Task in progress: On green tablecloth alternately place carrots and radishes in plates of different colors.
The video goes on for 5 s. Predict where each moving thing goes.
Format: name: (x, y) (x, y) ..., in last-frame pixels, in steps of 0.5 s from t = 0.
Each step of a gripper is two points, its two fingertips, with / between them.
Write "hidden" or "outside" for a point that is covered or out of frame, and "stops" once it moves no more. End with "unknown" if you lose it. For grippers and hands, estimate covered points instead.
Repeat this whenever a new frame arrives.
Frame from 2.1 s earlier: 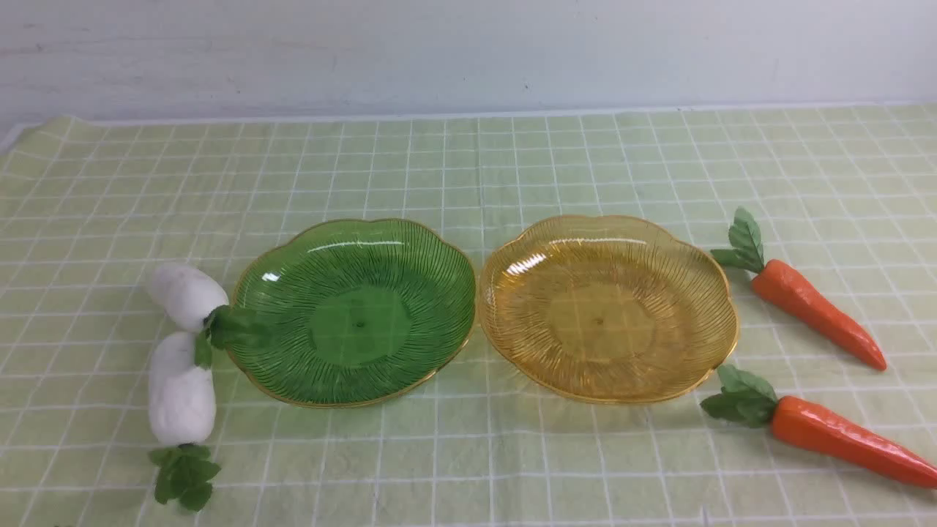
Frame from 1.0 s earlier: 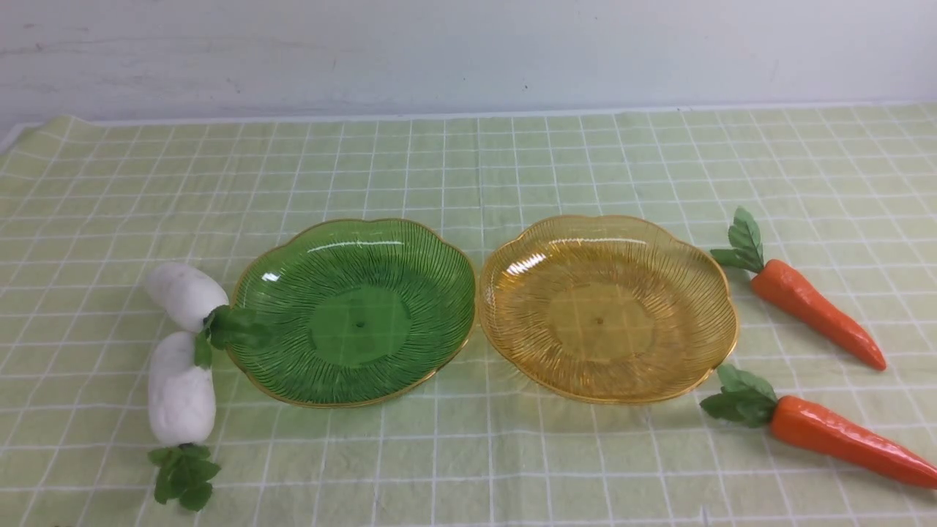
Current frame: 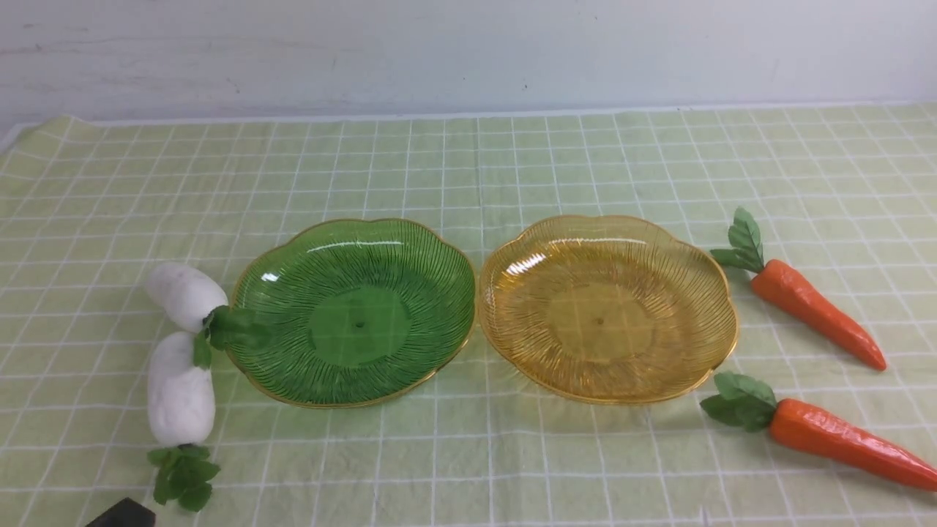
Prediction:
orange carrot: (821, 435) (821, 435) (821, 431) (820, 425) (820, 419) (841, 380) (707, 245) (646, 246) (614, 287) (594, 312) (594, 312)
orange carrot: (796, 294) (796, 294) (796, 294) (796, 294) (796, 294) (796, 294) (796, 294) (796, 294) (796, 294) (792, 286) (764, 232)
robot's left gripper: (141, 517)/(141, 517) (98, 428)/(98, 428) outside outside stops
robot's right gripper: outside outside outside (860, 434)/(883, 430) (817, 444)/(868, 420) (848, 437)/(871, 426) (714, 257)/(737, 254) (623, 290)/(669, 283) (758, 265)/(815, 253) (784, 330)/(819, 321) (774, 236)/(795, 241)

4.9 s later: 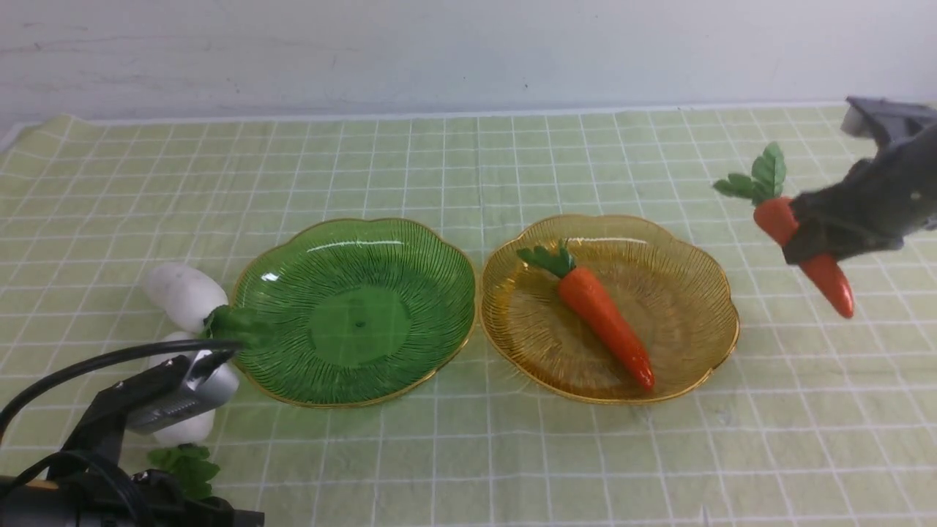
orange carrot: (791, 230) (659, 242) (654, 307) (631, 306) stops
white radish: (182, 414) (182, 414) (182, 414) (182, 414) (182, 414) (172, 362) (163, 311) (269, 289) (304, 313) (318, 322) (318, 322)
white radish: (202, 307) (202, 307) (202, 307) (202, 307) (202, 307) (176, 326) (151, 344) (131, 363) (156, 350) (164, 345) (140, 350)
robot's left gripper: outside outside outside (102, 437)/(158, 423) (101, 414)/(173, 394) (138, 426)/(201, 409) (66, 376)/(131, 367) (260, 304)/(307, 289) (241, 302)/(304, 277) (8, 296)/(91, 275) (94, 361)/(159, 337)
robot's right gripper: (790, 259)/(811, 259) (659, 265)/(678, 266) (641, 295)/(691, 288) (721, 252)/(726, 252) (789, 368)/(789, 368) (789, 369)/(789, 369) (788, 369)/(788, 369) (782, 364)/(782, 364) (781, 362)/(781, 362) (779, 353)/(779, 353) (774, 350)/(774, 350)

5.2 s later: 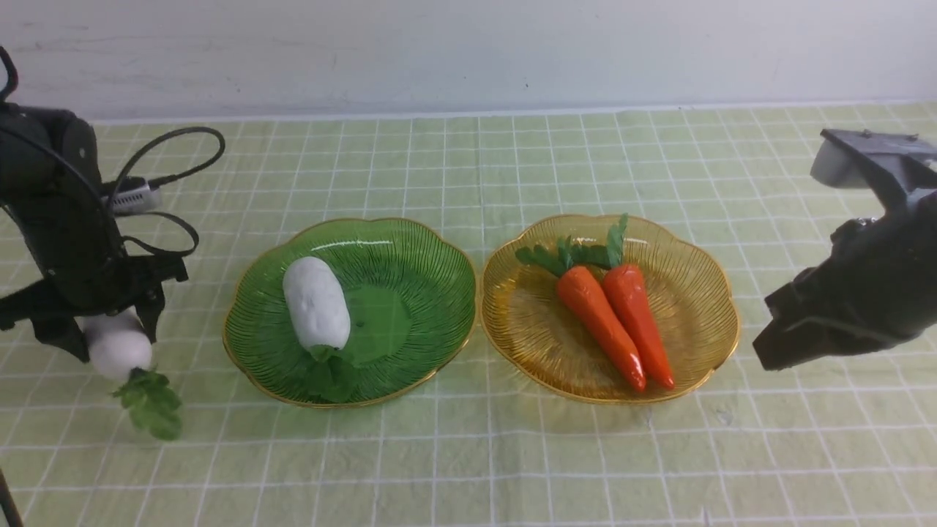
white radish: (123, 353) (227, 282) (361, 293) (379, 306) (385, 306) stops
robot's left gripper: (90, 351)/(142, 335) (232, 253)/(280, 243) (341, 264)/(400, 263) (338, 271)/(397, 271) (337, 274)/(396, 274) (341, 273)/(391, 274) (350, 271)/(350, 271) (339, 185)/(339, 185) (296, 104)/(296, 104) (248, 302)/(248, 302) (249, 346)/(249, 346)
robot's right gripper: (766, 353)/(766, 353) (753, 343)/(753, 343) (815, 440)/(815, 440) (935, 413)/(935, 413) outside outside outside outside outside stops

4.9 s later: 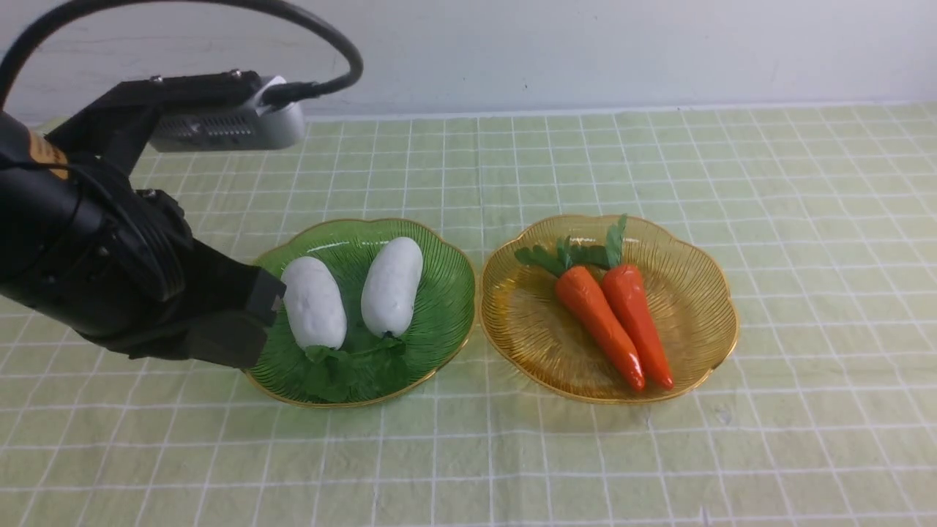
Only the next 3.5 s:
robot's left gripper: (249, 346)/(249, 346) (229, 337)/(229, 337) (28, 450)/(28, 450) (17, 424)/(17, 424) (98, 497)/(98, 497) outside outside outside

